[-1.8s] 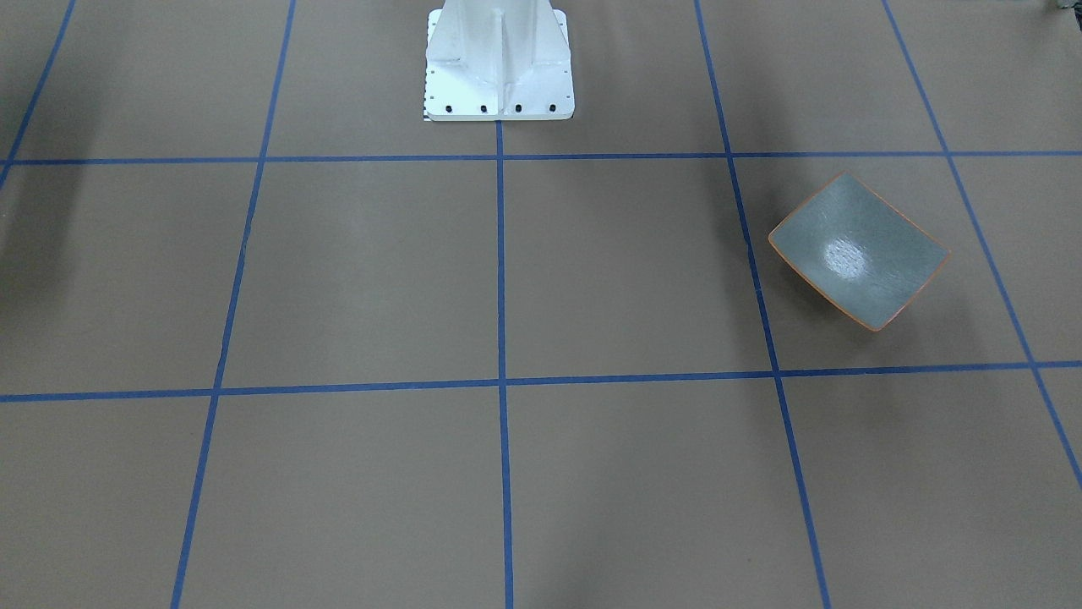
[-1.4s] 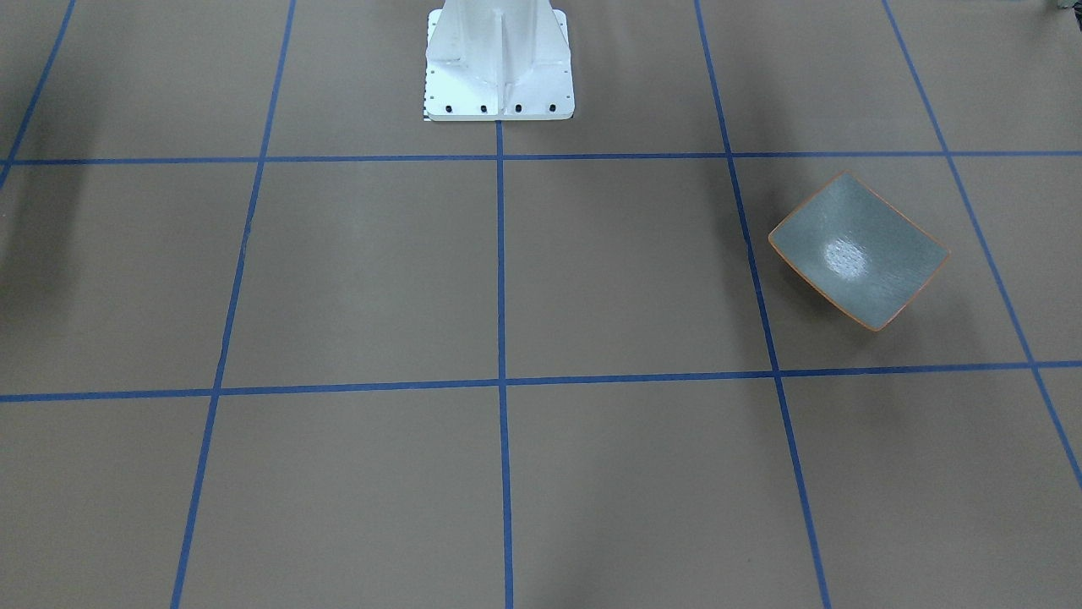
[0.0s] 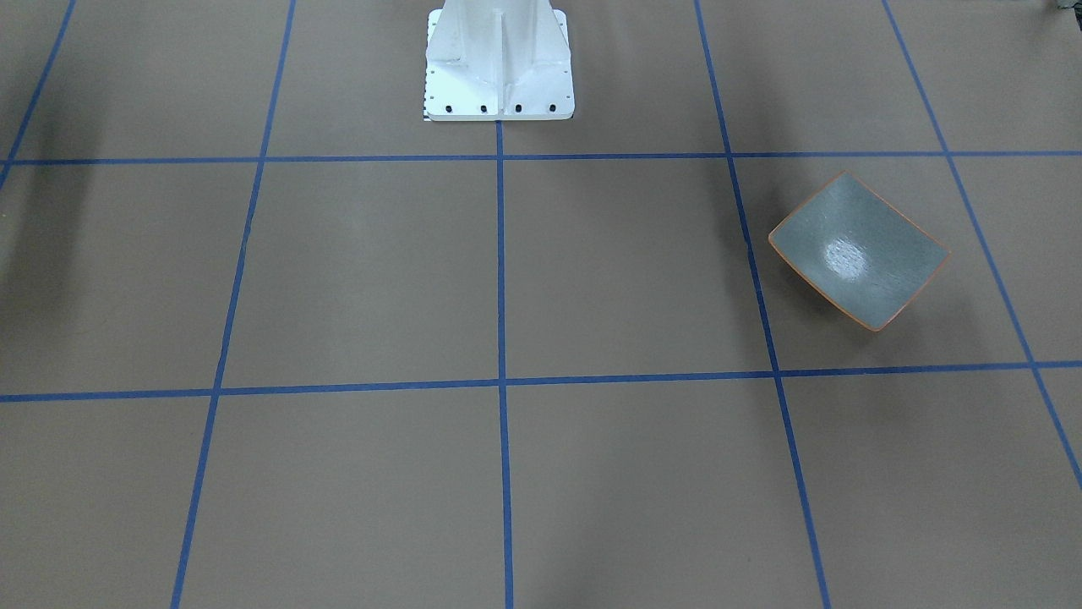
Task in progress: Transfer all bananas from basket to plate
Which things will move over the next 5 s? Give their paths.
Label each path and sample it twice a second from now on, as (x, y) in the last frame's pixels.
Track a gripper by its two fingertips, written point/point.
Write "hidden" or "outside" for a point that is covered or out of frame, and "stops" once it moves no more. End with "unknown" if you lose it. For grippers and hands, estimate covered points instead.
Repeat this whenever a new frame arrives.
yellow banana: hidden hidden hidden (8, 266) (107, 257) (208, 248) (308, 239) (362, 224) (409, 209) (439, 198) (443, 196)
robot's left gripper: outside outside outside outside outside/(1026, 185) (933, 237)/(879, 187) (748, 252)/(693, 205) (627, 234)/(571, 178) (572, 229)/(517, 175) (554, 220)/(498, 165) (526, 191)/(472, 130)
robot's right gripper: outside outside outside outside (115, 295)/(81, 301) (215, 281)/(184, 286) (303, 258)/(273, 262) (356, 251)/(327, 247) (409, 228)/(379, 217) (442, 220)/(411, 207) (448, 219)/(416, 207)

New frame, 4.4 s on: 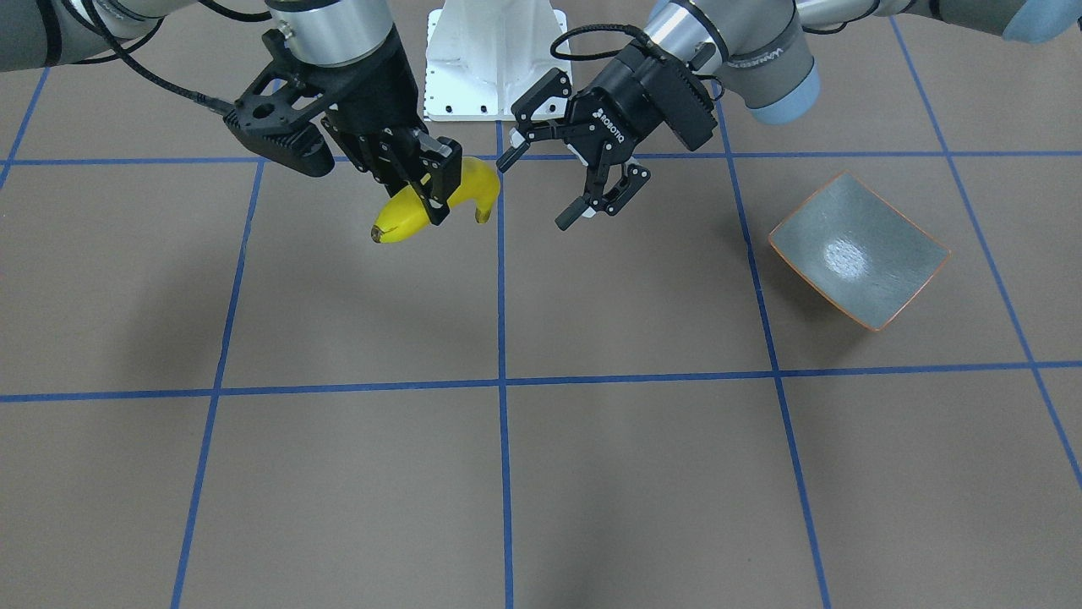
yellow banana: (438, 198) (442, 196) (446, 194) (447, 187) (448, 180) (450, 177) (453, 174) (459, 173) (466, 172) (467, 164) (464, 139)
robot's left gripper: (557, 223)/(502, 169) (531, 196)/(477, 135) (512, 179)/(459, 116) (502, 172)/(452, 111) (492, 168)/(448, 116) (473, 157)/(446, 125) (471, 156)/(446, 125) (478, 161)/(452, 131) (487, 165)/(462, 136) (486, 156)/(461, 127) (482, 129)/(458, 97)
robot's right gripper: (437, 219)/(406, 207) (447, 220)/(415, 208) (450, 215)/(419, 203) (455, 205)/(425, 193) (458, 196)/(427, 185) (462, 190)/(431, 180) (464, 188)/(432, 178) (460, 176)/(399, 165) (412, 179)/(335, 169) (393, 189)/(315, 180) (361, 203)/(281, 195)

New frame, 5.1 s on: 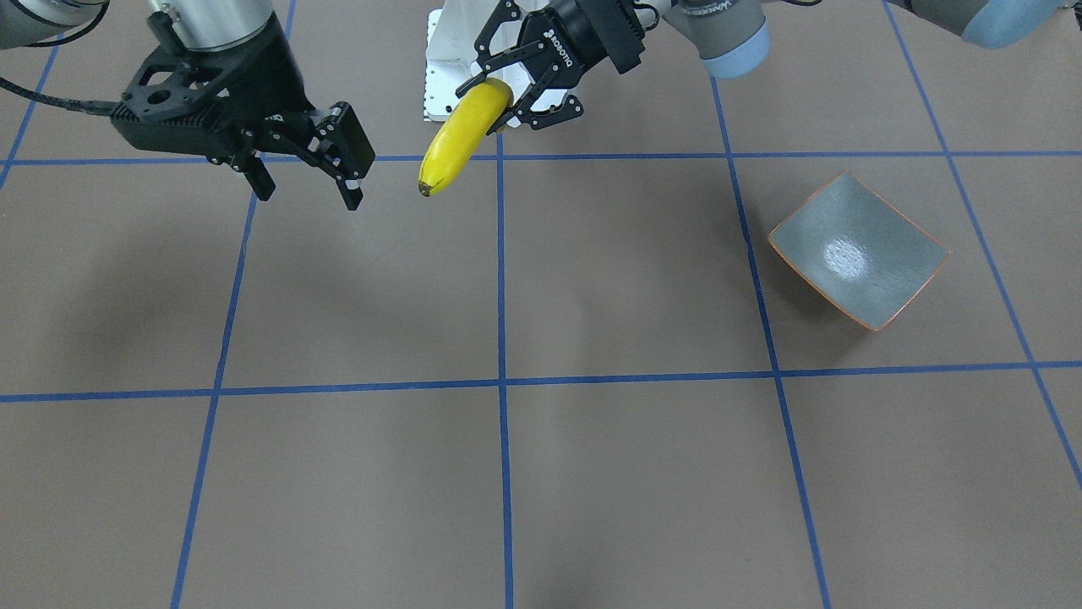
yellow banana: (463, 135) (580, 172) (698, 209) (786, 215) (854, 215) (858, 226) (862, 237) (864, 247) (855, 246) stops
robot's left gripper: (483, 128)/(459, 96) (549, 147)/(524, 118) (698, 193)/(672, 172) (817, 206)/(790, 191) (872, 202)/(844, 190) (881, 226)/(852, 216) (892, 235)/(844, 219) (887, 224)/(829, 199) (882, 219)/(824, 189) stops
robot's right gripper: (353, 205)/(272, 197) (247, 237)/(159, 230) (107, 270)/(7, 267) outside outside outside outside outside outside outside outside

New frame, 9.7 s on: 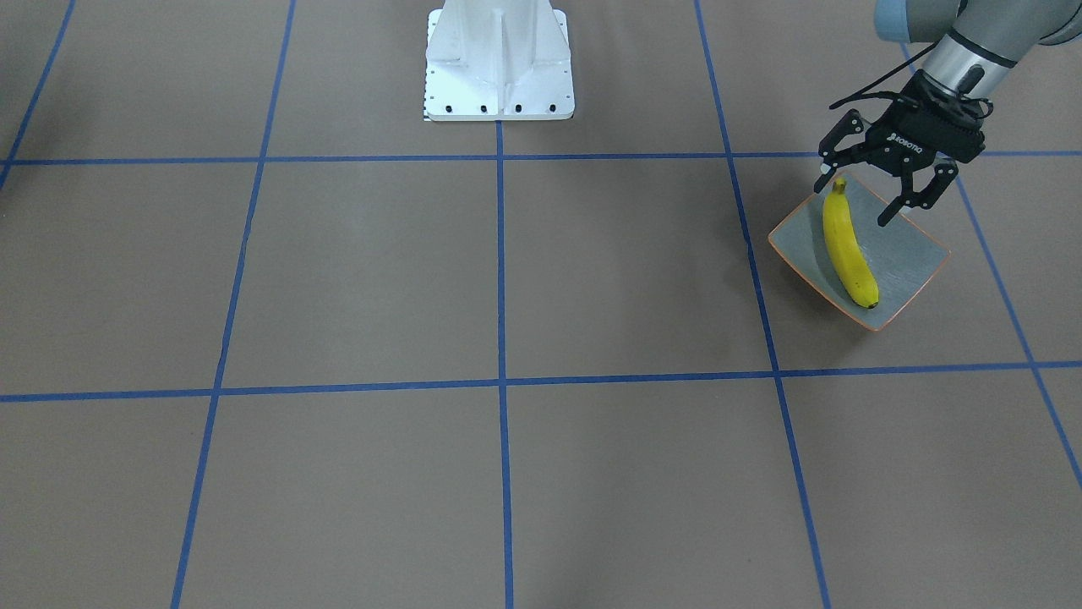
yellow banana: hidden hidden hidden hidden hidden (277, 293) (344, 272) (396, 250) (433, 230) (470, 211) (474, 204)
robot's left gripper: (878, 224)/(819, 193) (877, 223)/(818, 193) (862, 228)/(803, 196) (800, 241)/(741, 204) (686, 229)/(630, 182) (605, 233)/(547, 184) (581, 233)/(522, 184) (553, 218)/(495, 166) (540, 209)/(482, 153) (537, 207)/(480, 151) (528, 201)/(474, 145)
robot's right gripper: outside outside outside outside (155, 329)/(117, 333) (288, 295)/(257, 289) (409, 260)/(379, 246) (470, 229)/(439, 215) (485, 221)/(453, 208) (493, 212)/(460, 200) (497, 207)/(464, 196)

